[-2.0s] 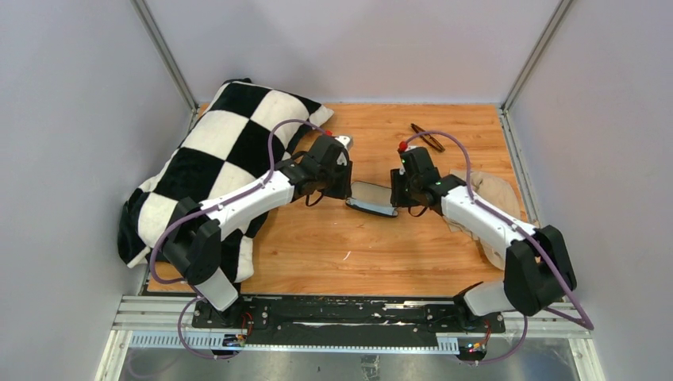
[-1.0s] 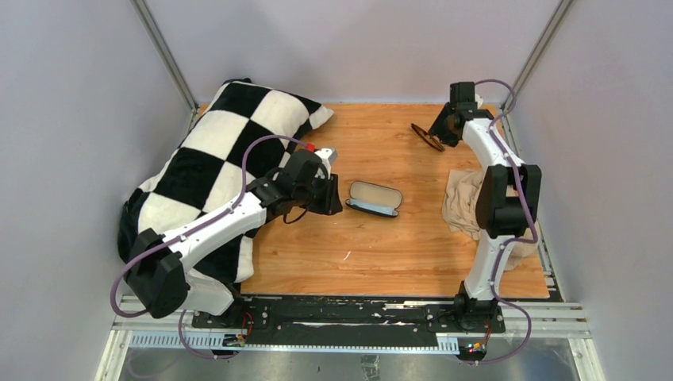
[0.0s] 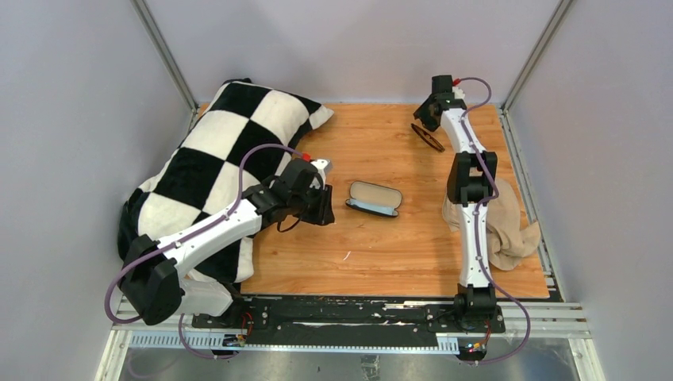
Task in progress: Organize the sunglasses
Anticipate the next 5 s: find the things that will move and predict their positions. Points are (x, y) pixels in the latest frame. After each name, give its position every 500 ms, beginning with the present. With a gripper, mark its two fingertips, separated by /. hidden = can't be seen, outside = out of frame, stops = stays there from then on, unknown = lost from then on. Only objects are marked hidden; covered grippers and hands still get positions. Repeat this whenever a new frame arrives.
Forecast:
brown sunglasses: (427, 137) (424, 145) (423, 167) (422, 168) (422, 168) (423, 168) (423, 178) (424, 198) (424, 208) stops
robot's left gripper: (325, 217)/(334, 219) (325, 219)/(333, 221) (322, 222)/(331, 224) (322, 224)/(331, 226) (322, 221)/(330, 223) (322, 222)/(331, 224) (322, 222)/(331, 224) (325, 224)/(333, 226) (342, 207)/(353, 209) (362, 174)/(375, 184) (367, 175)/(374, 190)
robot's right gripper: (418, 119)/(426, 126) (411, 125)/(419, 133) (419, 142)/(430, 149) (423, 158)/(436, 169) (419, 163)/(429, 172) (422, 163)/(429, 169) (421, 167)/(428, 172) (419, 203)/(430, 207) (420, 213)/(436, 217) (422, 213)/(438, 217) (417, 221)/(432, 226)

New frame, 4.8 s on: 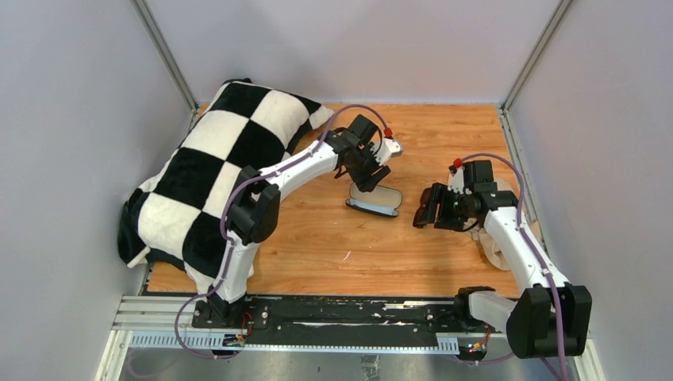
black glasses case: (374, 200) (374, 199) (374, 199) (373, 198) (360, 204) (351, 211) (353, 211) (353, 211) (356, 214) (362, 218) (364, 219)
robot's left gripper: (365, 176)/(373, 191) (370, 175)/(375, 191) (369, 181)/(373, 195) (366, 188)/(368, 193) (351, 199)/(353, 201) (336, 208)/(339, 208) (338, 213)/(340, 213) (338, 212)/(340, 212) (340, 218)/(342, 218) (347, 220)/(350, 220) (344, 220)/(358, 221)
robot's right gripper: (418, 221)/(434, 225) (417, 226)/(432, 231) (416, 234)/(431, 239) (416, 233)/(431, 238) (416, 231)/(430, 236) (419, 205)/(435, 211) (419, 208)/(434, 214) (421, 203)/(432, 208) stops

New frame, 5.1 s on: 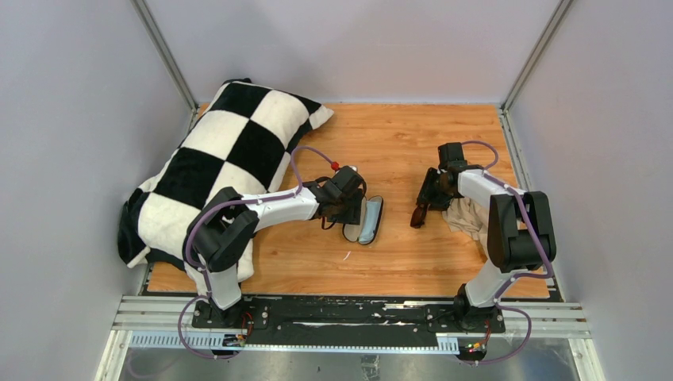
brown sunglasses: (422, 208) (422, 208) (418, 205) (396, 210) (385, 214) (378, 217) stops
robot's left gripper: (343, 220)/(359, 221) (343, 213)/(361, 215) (338, 207)/(356, 208) (318, 206)/(336, 205) (322, 213)/(340, 213) (327, 214)/(344, 214) (329, 215)/(345, 215) (329, 217)/(345, 216) (333, 218)/(349, 219) stops
robot's right gripper: (418, 203)/(429, 208) (419, 204)/(426, 207) (420, 198)/(425, 201) (394, 206)/(400, 207) (362, 212)/(370, 213) (365, 213)/(373, 215) (367, 214)/(375, 215) (369, 218)/(377, 219) (368, 218)/(379, 219) (369, 219)/(383, 221) (381, 212)/(397, 214)

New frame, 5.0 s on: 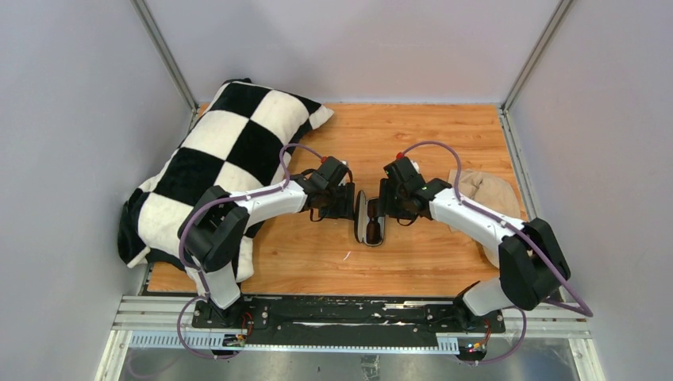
black glasses case: (370, 219) (370, 219) (372, 219) (373, 219) (374, 219) (374, 219) (375, 219) (375, 221) (375, 221) (381, 223) (388, 226)
robot's left gripper: (337, 217)/(354, 217) (338, 218)/(354, 218) (339, 216)/(356, 217) (344, 218)/(360, 218) (350, 207)/(364, 207) (360, 211)/(367, 211) (369, 214)/(374, 214) (374, 216)/(379, 216) (376, 219)/(381, 219) (375, 220)/(381, 221) (370, 223)/(376, 223)
robot's right gripper: (379, 213)/(396, 215) (392, 218)/(397, 219) (384, 217)/(388, 218) (384, 221)/(385, 221) (385, 221)/(385, 221) (384, 221)/(384, 221) (385, 221)/(385, 221) (385, 221)/(385, 221) (385, 221)/(385, 221) (390, 220)/(392, 220) (392, 215)/(398, 217)

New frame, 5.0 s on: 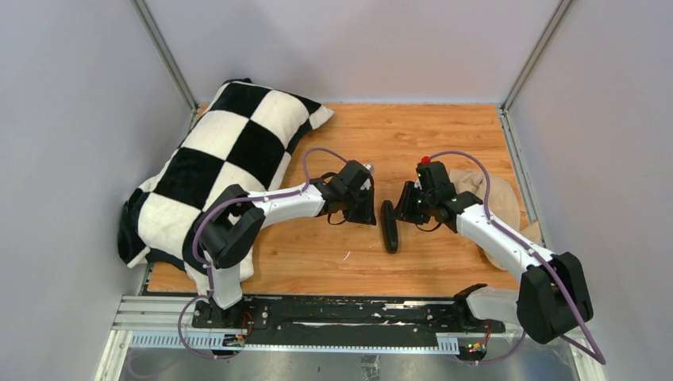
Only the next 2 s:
black glasses case: (389, 226) (389, 226) (389, 226) (394, 203) (399, 180)
robot's left gripper: (370, 223)/(376, 223) (367, 217)/(375, 218) (360, 214)/(368, 215) (352, 214)/(361, 215) (343, 213)/(353, 214)
robot's right gripper: (392, 215)/(399, 217) (383, 218)/(404, 221) (388, 224)/(395, 225) (394, 199)/(401, 202) (396, 170)/(411, 180)

